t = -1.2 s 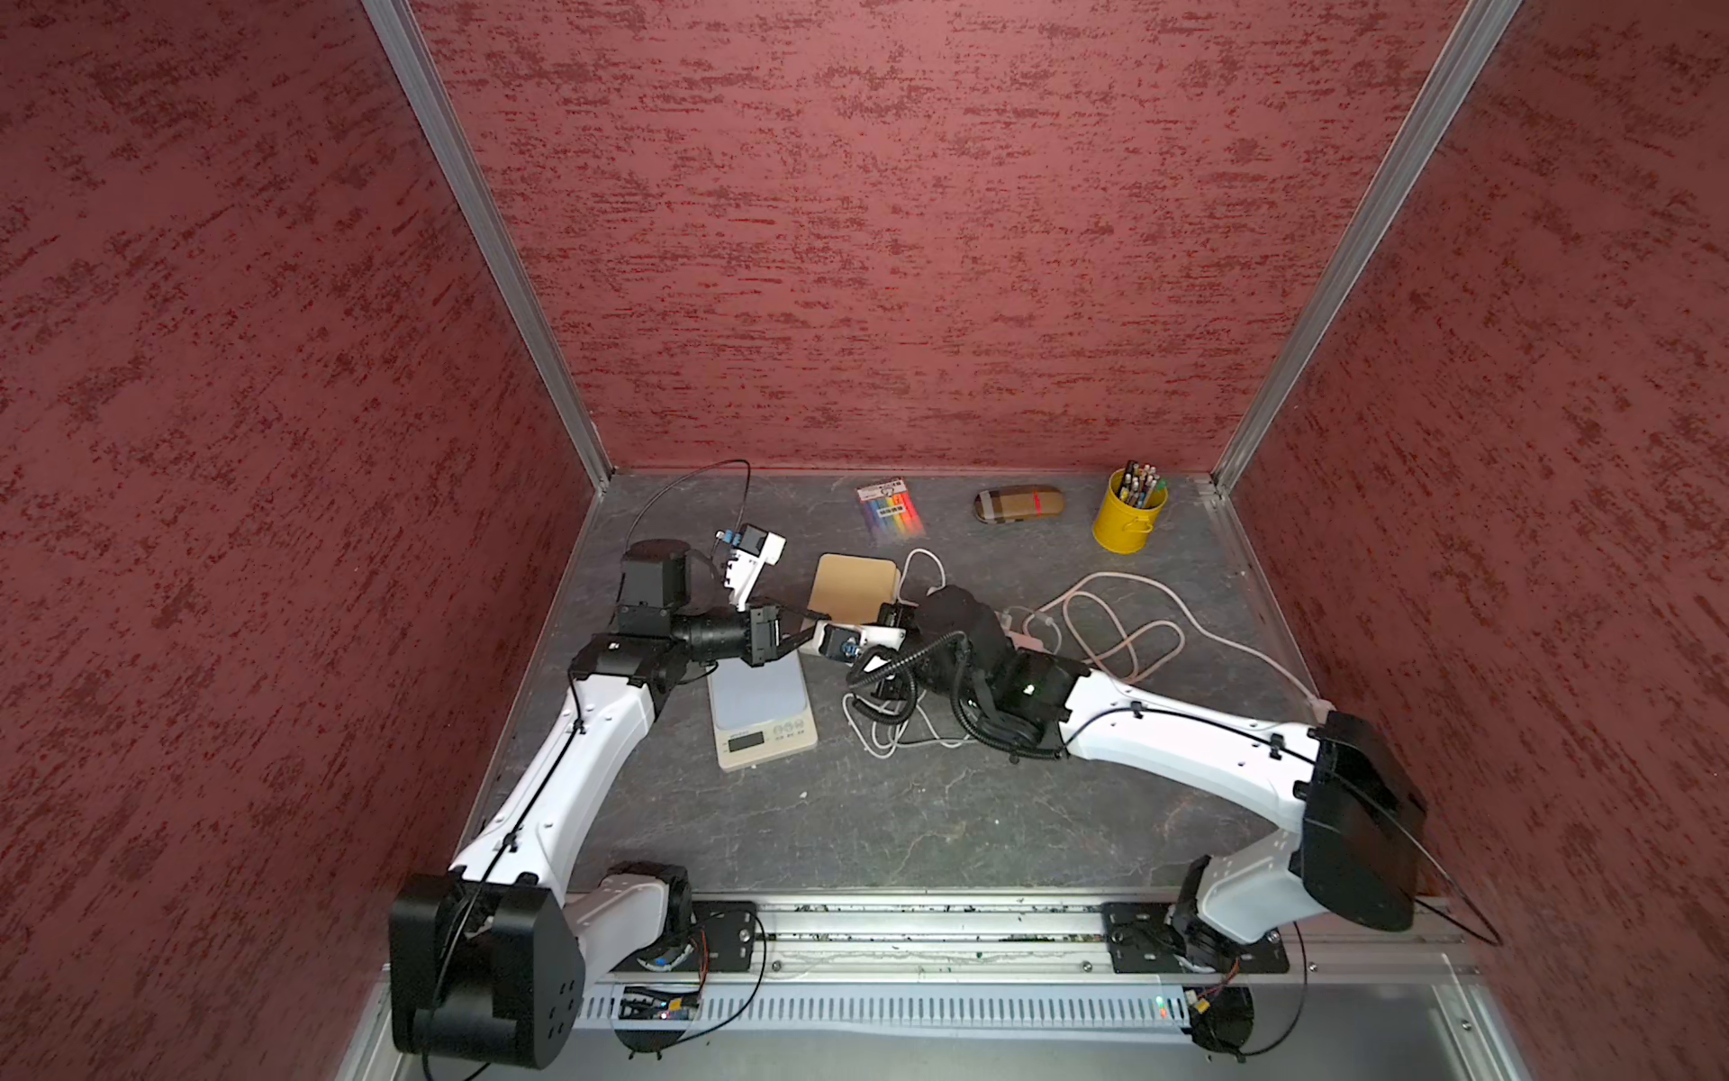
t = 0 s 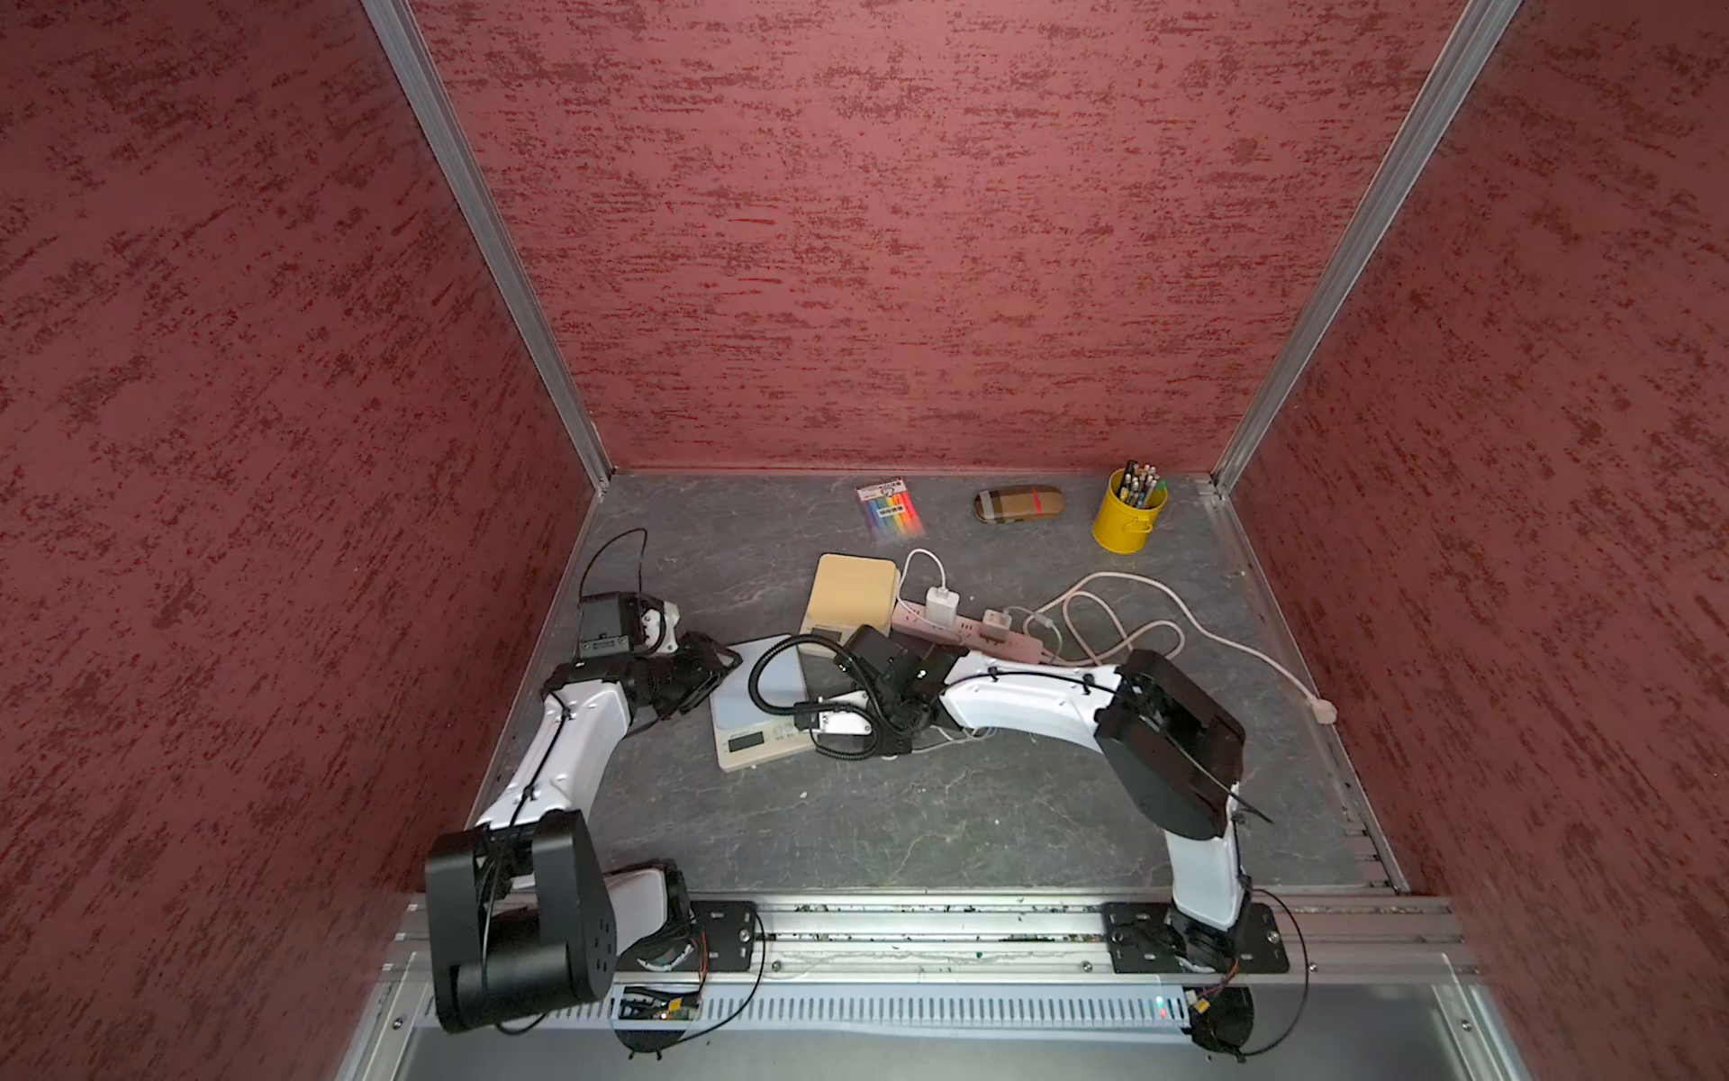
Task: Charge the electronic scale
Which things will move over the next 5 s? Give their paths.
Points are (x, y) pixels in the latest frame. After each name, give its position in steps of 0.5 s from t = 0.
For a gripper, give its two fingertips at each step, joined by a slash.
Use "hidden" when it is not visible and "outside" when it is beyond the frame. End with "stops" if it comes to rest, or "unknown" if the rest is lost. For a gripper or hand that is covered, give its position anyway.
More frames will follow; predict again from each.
robot's left gripper: (720, 675)/(738, 657) (715, 686)/(737, 666) (695, 689)/(721, 669) (708, 713)/(736, 692) stops
robot's right gripper: (858, 728)/(858, 727) (831, 738)/(831, 736) (807, 734)/(807, 732) (829, 732)/(829, 730) (837, 735)/(837, 734) (833, 746)/(833, 745) stops

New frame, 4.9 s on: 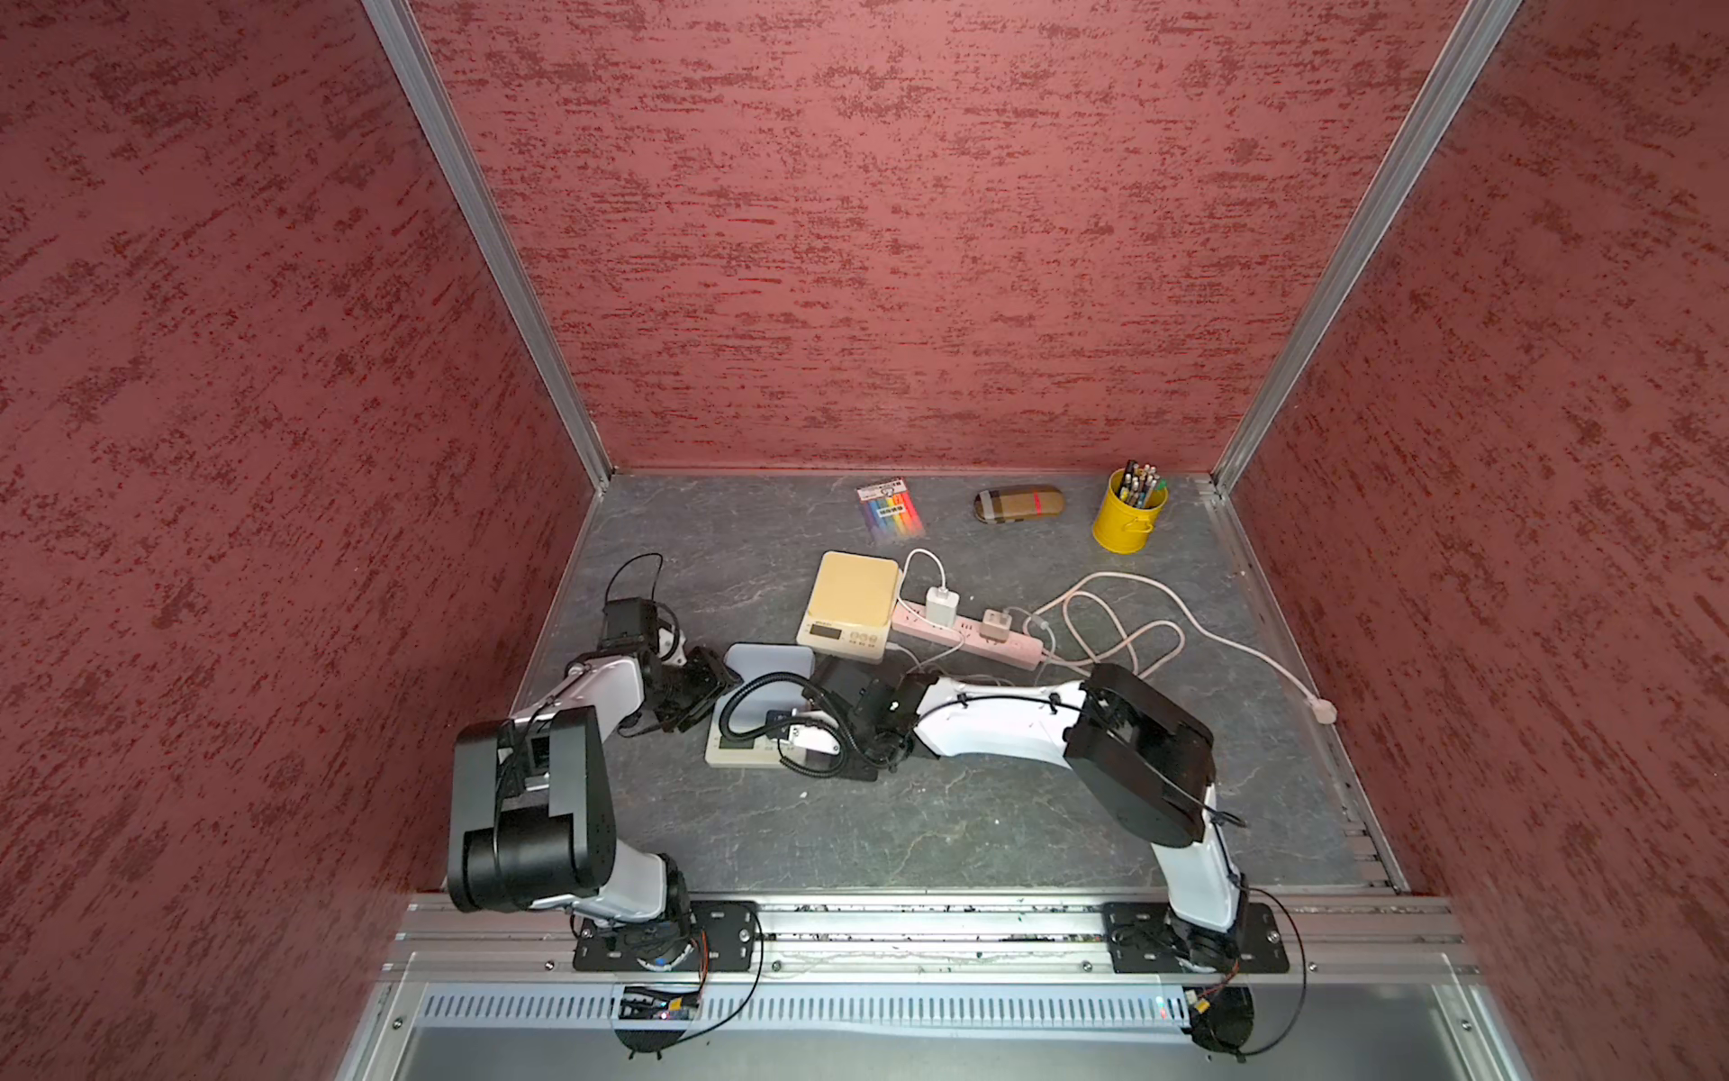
robot's left gripper: (715, 706)/(740, 684) (715, 713)/(740, 691) (717, 715)/(742, 693) (723, 720)/(747, 696) (727, 721)/(751, 698) (733, 726)/(756, 704) (733, 731)/(756, 709) (706, 727)/(758, 684) (673, 620)/(734, 594) (659, 617)/(719, 605) (665, 619)/(724, 610)
robot's right gripper: (829, 749)/(829, 748) (828, 750)/(828, 749) (829, 750)/(830, 749) (836, 751)/(836, 750) (840, 753)/(840, 752) (840, 757)/(840, 755) (841, 758)/(841, 757) (822, 748)/(830, 717) (883, 624)/(937, 568) (1179, 556)/(1259, 572) (1146, 611)/(1215, 628)

